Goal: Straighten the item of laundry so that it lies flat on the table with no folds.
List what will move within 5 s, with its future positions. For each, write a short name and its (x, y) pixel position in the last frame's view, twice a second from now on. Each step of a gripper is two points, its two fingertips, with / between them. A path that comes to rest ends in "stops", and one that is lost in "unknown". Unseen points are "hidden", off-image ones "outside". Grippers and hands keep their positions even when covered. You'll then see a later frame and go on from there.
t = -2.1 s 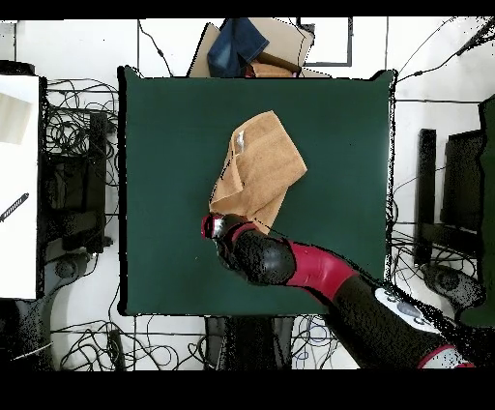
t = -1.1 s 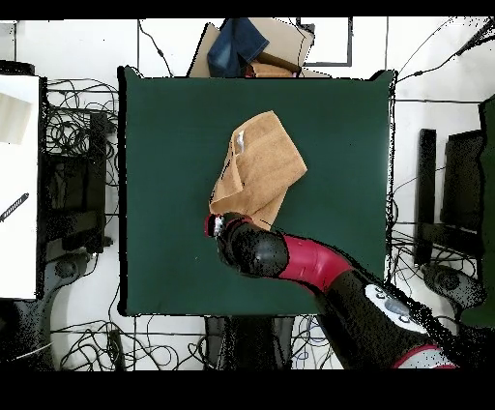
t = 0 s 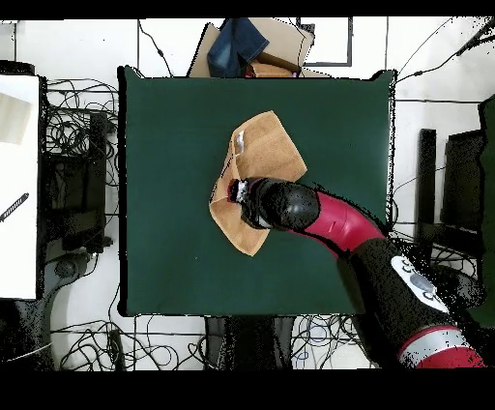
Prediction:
robot gripper: (238, 186)/(237, 199) (245, 180)/(245, 192) (246, 179)/(245, 191) (244, 180)/(243, 193) (243, 183)/(242, 195) (243, 183)/(242, 196) (246, 185)/(246, 196) (245, 187)/(245, 194) (238, 190)/(238, 194) (231, 193)/(231, 197) (225, 194)/(225, 198)

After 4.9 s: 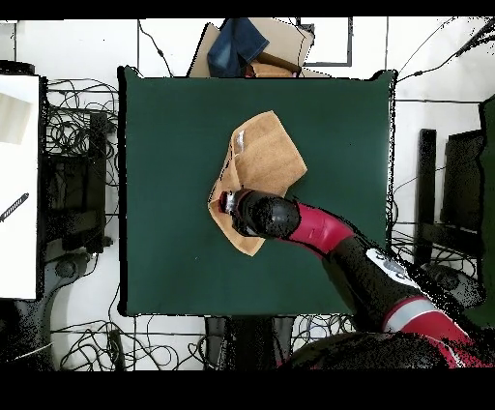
tan towel: (255, 180) (253, 179) (246, 178) stops
robot gripper: (227, 195)/(227, 199) (217, 192)/(217, 196) (215, 186)/(215, 197) (211, 184)/(211, 197) (209, 186)/(209, 198) (227, 191)/(227, 203) (237, 199)/(237, 211) (223, 204)/(223, 217) (215, 208)/(215, 220) (213, 210)/(213, 222) (222, 205)/(222, 217)

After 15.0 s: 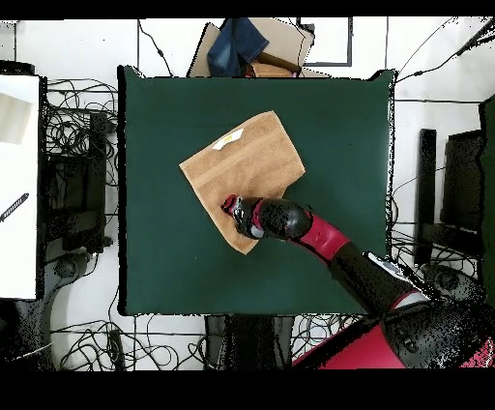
robot gripper: (229, 201)/(226, 214) (229, 200)/(226, 213) (228, 200)/(225, 213) (227, 200)/(224, 213) (226, 202)/(223, 214) (224, 203)/(221, 216) (223, 205)/(220, 217) (211, 204)/(207, 216) (204, 202)/(199, 215) (210, 194)/(206, 207) (216, 182)/(212, 194)

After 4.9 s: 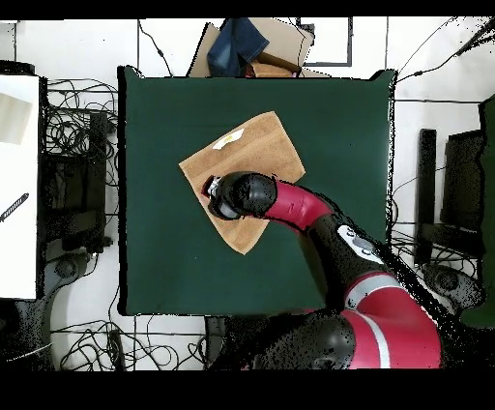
tan towel: (243, 175) (243, 175) (243, 175) (242, 175) (242, 175) (241, 175) (238, 172) (228, 164) (216, 159) stops
robot gripper: (217, 184)/(212, 196) (216, 174)/(210, 186) (210, 169)/(204, 180) (203, 169)/(198, 178) (199, 171)/(195, 178) (196, 171)/(194, 175) (192, 168)/(190, 171) (175, 156)/(172, 159) (159, 147)/(156, 149) (151, 144)/(148, 146) (153, 149)/(150, 152)

